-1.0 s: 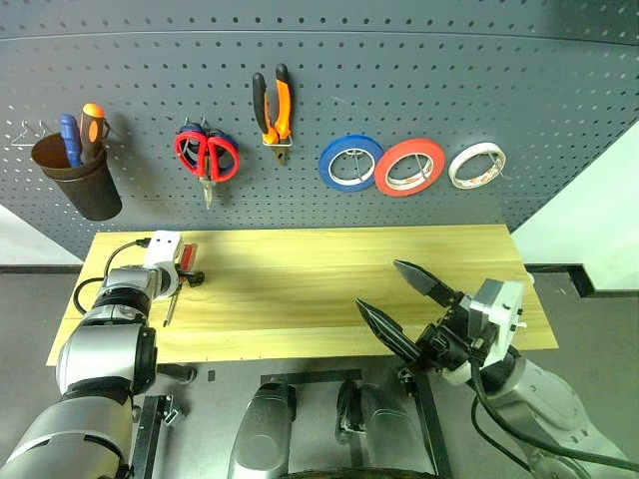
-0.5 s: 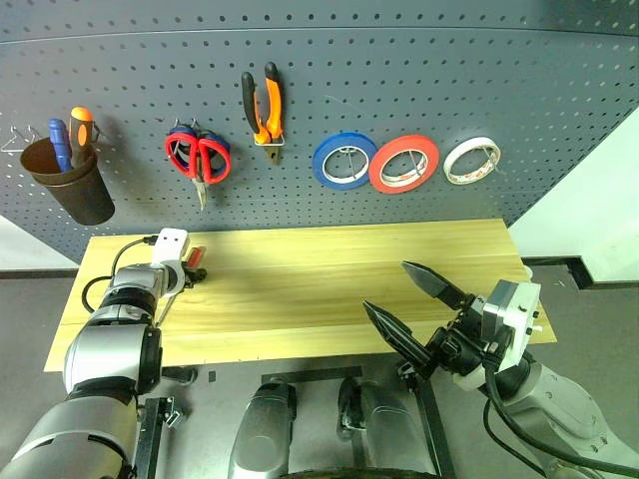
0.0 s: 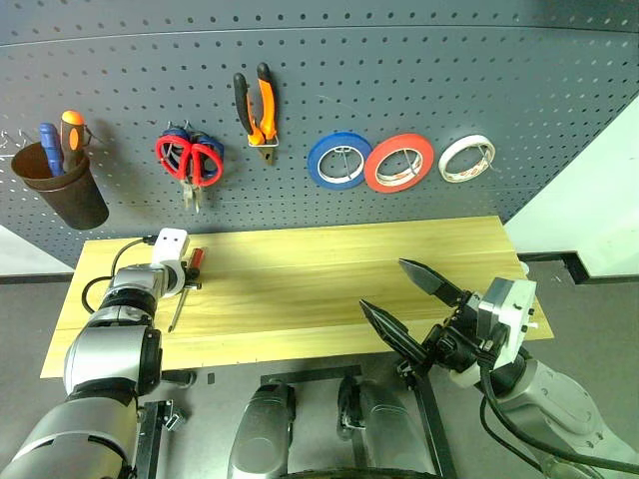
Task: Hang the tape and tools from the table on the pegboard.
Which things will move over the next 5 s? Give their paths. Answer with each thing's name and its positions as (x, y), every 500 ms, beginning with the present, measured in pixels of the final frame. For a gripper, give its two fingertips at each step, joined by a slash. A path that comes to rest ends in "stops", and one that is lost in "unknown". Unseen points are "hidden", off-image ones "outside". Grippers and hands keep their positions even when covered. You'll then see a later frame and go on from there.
red-handled screwdriver: (188, 280) (204, 301) (184, 320) (171, 206) (175, 134) (191, 81) (179, 39) (195, 89) (174, 112) (155, 134) (160, 144)
left gripper: (186, 270)/(195, 272) (204, 291)/(214, 294) (185, 310)/(195, 313) (166, 198)/(181, 200) (170, 127)/(186, 128) (186, 73)/(202, 75) (174, 33)/(190, 33) (190, 82)/(205, 84) (169, 107)/(184, 108) (148, 131)/(163, 131) (153, 143)/(192, 152)
right gripper: (359, 299)/(398, 259) (346, 291)/(381, 253) (334, 269)/(365, 235) (330, 258)/(357, 222) (337, 274)/(365, 237) (342, 290)/(371, 254) (340, 289)/(370, 255) (352, 306)/(386, 270) (353, 305)/(386, 270) (351, 302)/(384, 267) (348, 284)/(380, 251)

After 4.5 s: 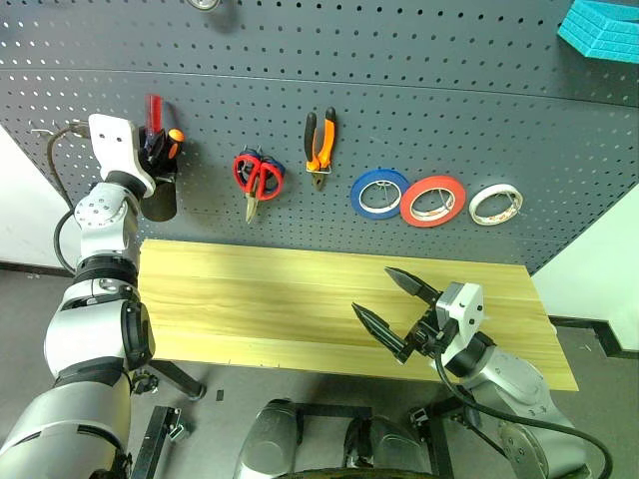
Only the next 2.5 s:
red-handled screwdriver: (155, 134) (160, 144) (165, 154) (200, 158) (211, 160) (208, 163)
left gripper: (148, 131)/(163, 131) (153, 143)/(192, 152) (159, 154)/(221, 173) (243, 277)/(275, 295) (244, 289)/(275, 308) (239, 277)/(270, 292)
right gripper: (351, 302)/(384, 267) (348, 284)/(380, 251) (345, 266)/(375, 234) (353, 297)/(378, 270) (374, 321)/(396, 299) (411, 338)/(440, 331)

